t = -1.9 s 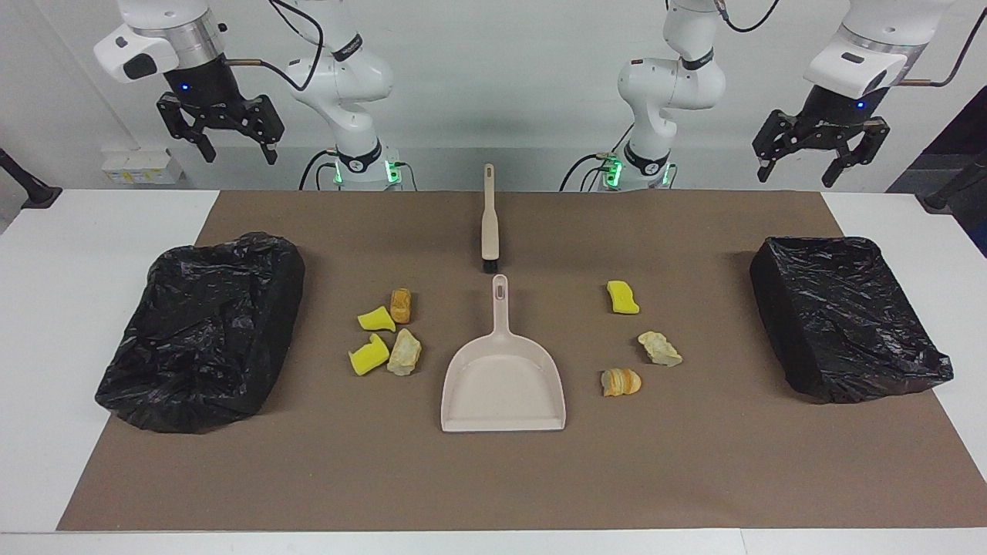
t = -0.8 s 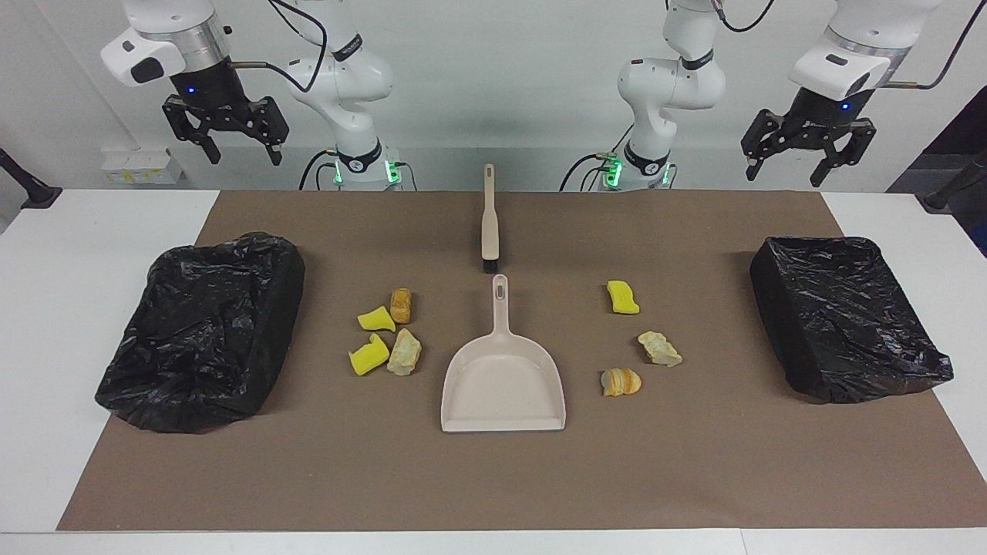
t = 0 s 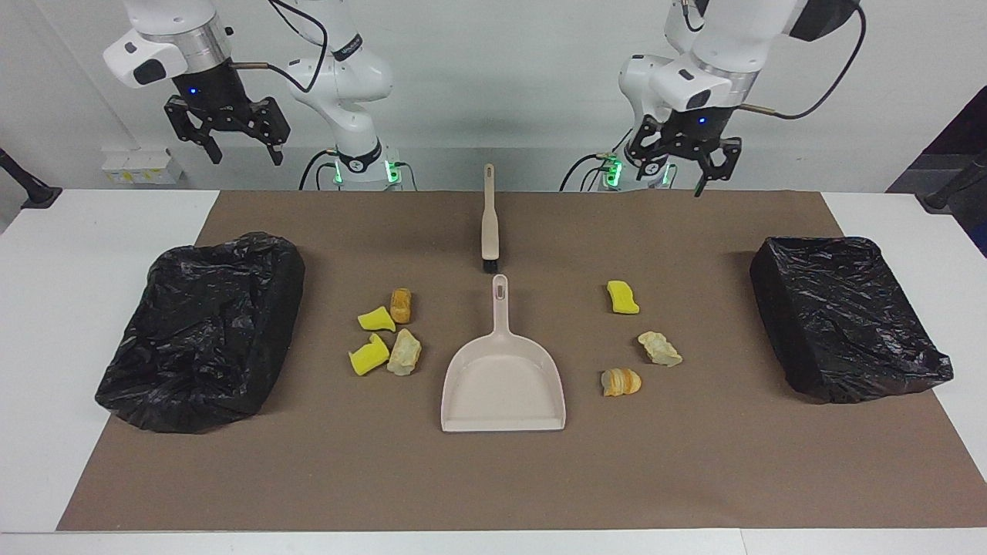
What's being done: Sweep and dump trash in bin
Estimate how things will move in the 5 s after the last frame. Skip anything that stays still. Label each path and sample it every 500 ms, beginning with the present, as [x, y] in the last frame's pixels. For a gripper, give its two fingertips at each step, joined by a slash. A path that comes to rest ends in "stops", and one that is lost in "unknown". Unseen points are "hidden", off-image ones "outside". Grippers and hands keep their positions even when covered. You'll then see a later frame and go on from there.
beige hand brush: [490, 225] [490, 225] [490, 225] [490, 225] [490, 225] [488, 226] [522, 232] [601, 261] [638, 261] [628, 259] [625, 282]
robot's left gripper: [646, 178]/[700, 192] [552, 200]/[598, 212] [480, 189]/[519, 199] [469, 183]/[504, 191] [475, 191]/[502, 197] [483, 195]/[492, 197] [518, 193]/[528, 193] [586, 221]/[598, 220] [612, 229]/[622, 224] [591, 240]/[597, 233] [584, 270]/[588, 262]
robot's right gripper: [220, 160]/[276, 162] [220, 160]/[277, 162] [220, 160]/[277, 162] [220, 160]/[277, 162] [222, 161]/[278, 162] [222, 159]/[278, 160] [223, 159]/[279, 161] [223, 159]/[279, 161] [253, 179]/[310, 178] [375, 256]/[426, 256] [445, 302]/[490, 300]

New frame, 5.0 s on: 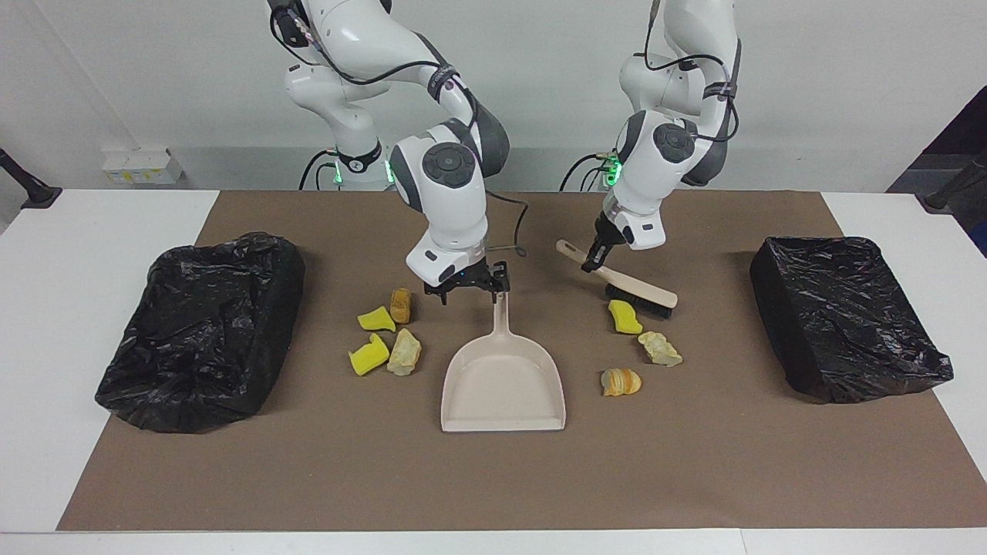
beige hand brush: [625, 284] [633, 295] [657, 298] [674, 297] [671, 300] [644, 313] [619, 313] [577, 300] [554, 290] [626, 324] [660, 350]
beige dustpan: [503, 375] [503, 375] [507, 373] [509, 362] [507, 330] [517, 314] stops
yellow sponge piece: [625, 316] [625, 337] [625, 338] [625, 338] [625, 338] [602, 332] [585, 323] [548, 301] [521, 291] stops
pale crumpled scrap: [660, 348] [660, 351] [660, 351] [660, 348] [659, 347] [626, 352] [596, 347] [548, 326] [517, 318] stops
robot's left gripper: [586, 272]/[589, 264] [594, 277]/[600, 270] [633, 271]/[642, 266] [646, 266]/[655, 262] [644, 268]/[654, 265] [626, 279]/[637, 278] [605, 274]/[616, 275] [576, 264]/[586, 266] [559, 250]/[571, 253] [638, 283]/[651, 287] [672, 310]/[684, 314]
robot's right gripper: [447, 302]/[493, 301] [474, 306]/[516, 303] [484, 308]/[502, 307] [467, 299]/[480, 294] [438, 297]/[446, 286] [447, 292]/[452, 281] stops

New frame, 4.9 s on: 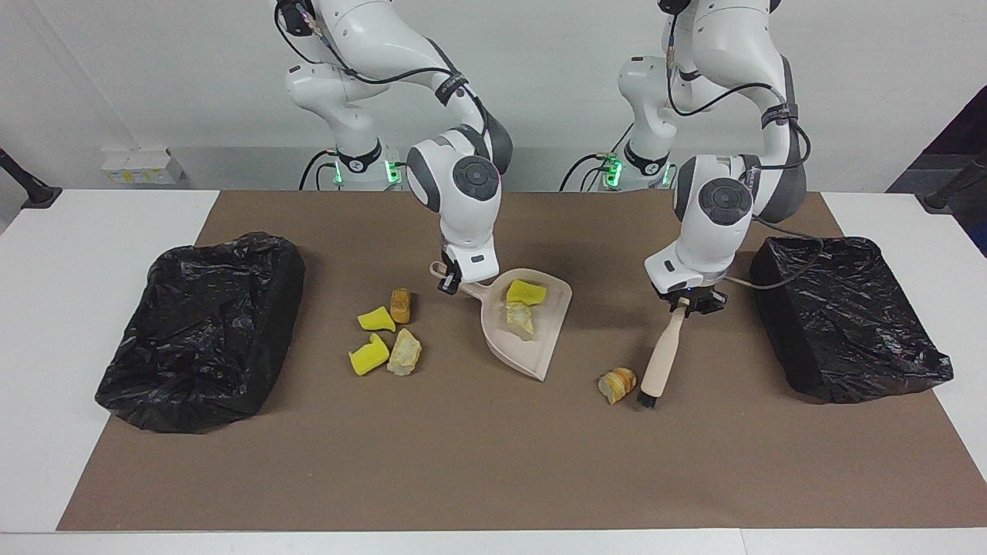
beige hand brush: [665, 351] [616, 332] [572, 308] [585, 297] [579, 280] [530, 240] [515, 224] stops
beige dustpan: [520, 316] [520, 316] [518, 316] [517, 317] [475, 326] [369, 314] [231, 304] [178, 293] [153, 283] [132, 256] [167, 271]
yellow sponge piece: [526, 291] [526, 291] [528, 293] [528, 294] [490, 302] [394, 288] [265, 279] [224, 271] [226, 274] [232, 275] hidden
pale crumpled scrap: [520, 319] [519, 318] [508, 310] [505, 310] [461, 315] [356, 299] [219, 291] [178, 289] [225, 307] [248, 315] [248, 315]
striped croissant piece: [617, 384] [578, 367] [529, 341] [515, 336] [469, 345] [360, 331] [227, 322] [199, 311] [219, 303] [231, 304] [231, 305]
robot's left gripper: [673, 310]/[685, 314] [638, 296]/[648, 302] [583, 270]/[593, 276] [591, 255]/[603, 258] [571, 244]/[583, 243] [514, 206]/[524, 205] [501, 192]/[511, 192] [504, 196]/[517, 195] [515, 221]/[554, 223] [623, 219]/[674, 230] [729, 175]/[789, 185]
robot's right gripper: [452, 291]/[458, 280] [452, 291]/[458, 280] [452, 291]/[458, 280] [451, 291]/[457, 280] [410, 292]/[418, 282] [298, 262]/[311, 252] [152, 256]/[168, 245] [62, 255]/[75, 243] [49, 268]/[53, 253] [7, 238]/[12, 223] [47, 208]/[63, 198]

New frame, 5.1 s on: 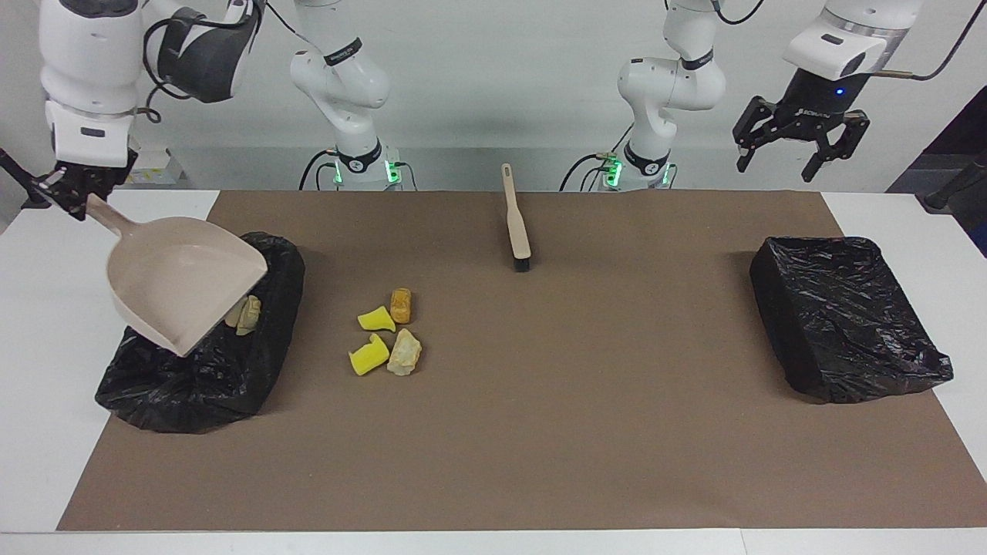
beige dustpan: [179, 277] [266, 329] [374, 358] [485, 362] [528, 366] stops
robot's left gripper: [743, 170]/[803, 178] [780, 169]/[840, 175] [781, 166]/[840, 172] [779, 161]/[838, 168] [779, 161]/[838, 167] [779, 161]/[838, 167] [775, 161]/[834, 168] [741, 176]/[801, 186] [615, 228]/[669, 239] [534, 273]/[581, 279] [505, 287]/[549, 291]
robot's right gripper: [73, 215]/[91, 205] [215, 250]/[235, 245] [369, 285]/[386, 285] [476, 287]/[491, 286] [514, 304]/[528, 303] [491, 287]/[531, 287] [469, 222]/[514, 223] [482, 190]/[521, 188] [490, 190]/[525, 186] [490, 189]/[522, 185] [496, 191]/[515, 188]

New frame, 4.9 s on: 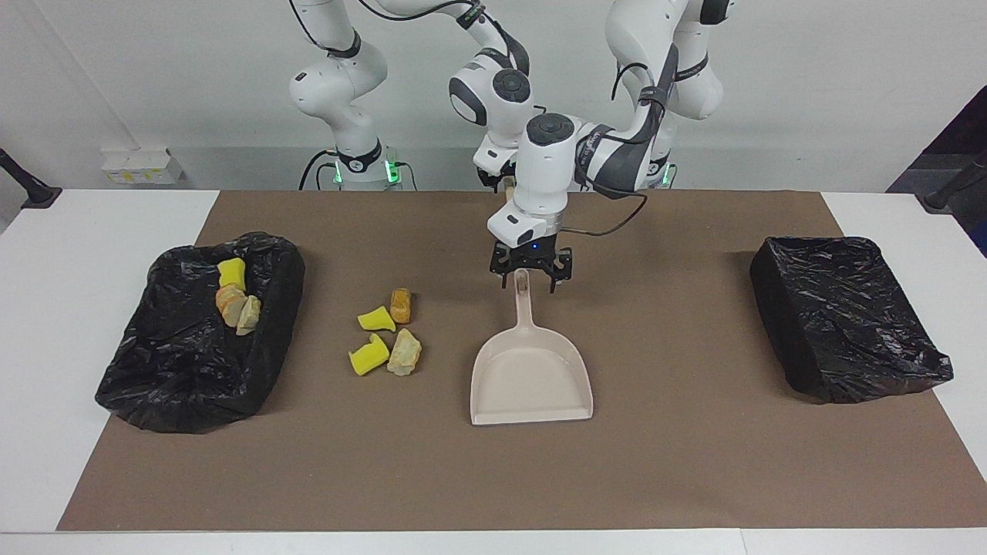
beige hand brush: [517, 224] [517, 224] [466, 240] [413, 258] [360, 275] [342, 287] [384, 282] [371, 276] [365, 267] [418, 266] [450, 254]
beige dustpan: [531, 368] [531, 368] [528, 368] [526, 367] [523, 367] [551, 347] [554, 330] [551, 318] [540, 316] [529, 310] [528, 304]
golden brown nugget: [401, 305] [401, 305] [401, 305] [401, 305] [401, 305] [401, 305] [416, 298] [422, 298] [425, 298] [445, 298] [502, 299]
yellow sponge piece: [376, 319] [376, 319] [376, 319] [376, 319] [376, 319] [376, 319] [407, 319] [419, 322] [422, 323] [431, 326] [440, 327]
robot's left gripper: [506, 286]/[549, 290] [507, 290]/[549, 294] [504, 304]/[543, 307] [516, 310]/[531, 311] [528, 306]/[543, 309] [579, 285]/[593, 292] [598, 281]/[609, 291] [603, 282]/[610, 294] [594, 289]/[599, 301] [582, 286]/[586, 297] [580, 280]/[584, 291]
robot's right gripper: [495, 191]/[517, 188] [500, 190]/[510, 189] [477, 185]/[487, 184] [425, 197]/[436, 196] [360, 230]/[372, 231] [330, 242]/[342, 242] [373, 238]/[384, 237] [373, 228]/[384, 228] [357, 222]/[368, 223] [424, 225]/[435, 226] [480, 209]/[491, 209]

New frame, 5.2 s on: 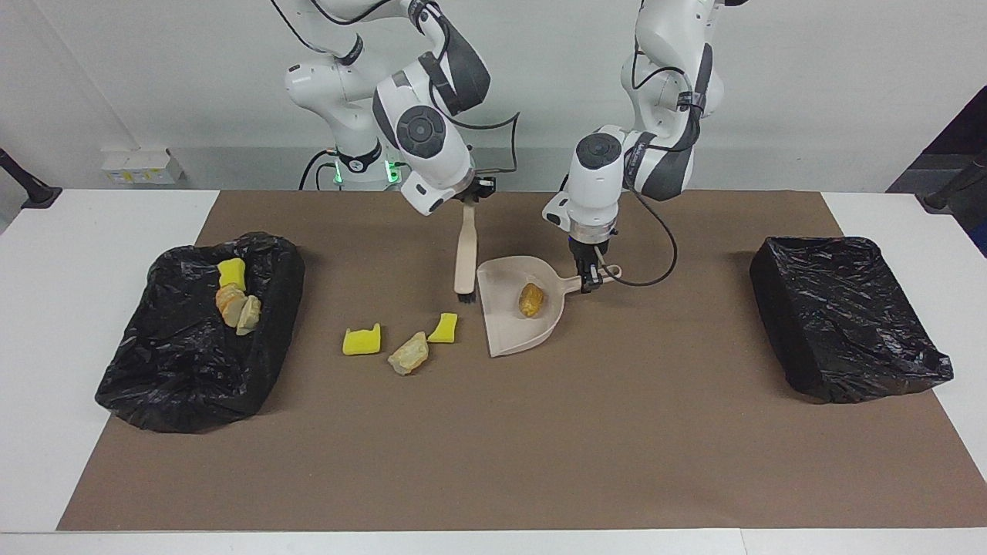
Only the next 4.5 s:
beige hand brush: [466, 248] [386, 282] [345, 308] [394, 301] [460, 281] [481, 280] [465, 293] [448, 307] [477, 291] [479, 269]
golden brown nugget: [531, 299] [533, 310] [532, 315] [533, 315] [537, 315] [541, 316] [542, 317] [544, 317] [549, 317] [552, 316]
yellow sponge piece: [444, 328] [444, 328] [444, 328] [455, 328] [492, 326] [517, 324] [517, 324] [518, 324] [541, 328] [556, 333]
yellow sponge piece: [362, 341] [363, 341] [368, 339] [413, 325] [485, 308] [519, 301] [521, 302] [522, 303] [529, 296] [532, 292]
pale crumpled scrap: [409, 355] [409, 355] [409, 355] [417, 355] [426, 355] [433, 352] [448, 346] [462, 341] [505, 336] [528, 332]
robot's right gripper: [464, 199]/[475, 199] [368, 235]/[380, 236] [323, 260]/[335, 260] [379, 256]/[390, 254] [448, 237]/[458, 235] [471, 218]/[482, 215] [396, 248]/[408, 247] [395, 276]/[406, 274] [467, 241]/[478, 237] [466, 221]/[477, 219]

